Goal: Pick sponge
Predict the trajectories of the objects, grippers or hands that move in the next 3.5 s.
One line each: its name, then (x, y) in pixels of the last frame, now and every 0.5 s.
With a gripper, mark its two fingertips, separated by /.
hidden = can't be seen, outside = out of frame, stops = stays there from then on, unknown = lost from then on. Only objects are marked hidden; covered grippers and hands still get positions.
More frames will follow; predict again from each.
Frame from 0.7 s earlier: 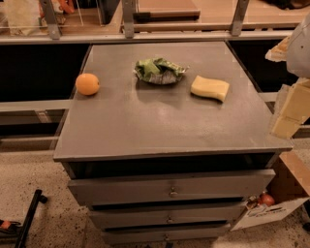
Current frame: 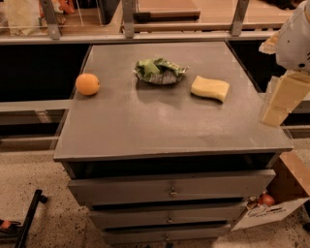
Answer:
robot gripper: (267, 130)/(263, 115) (252, 115)/(249, 102) (237, 100)/(235, 88) (224, 102)/(223, 88) (214, 103)/(214, 88) (210, 98)/(211, 85) (210, 95)/(211, 84) (211, 93)/(212, 82)

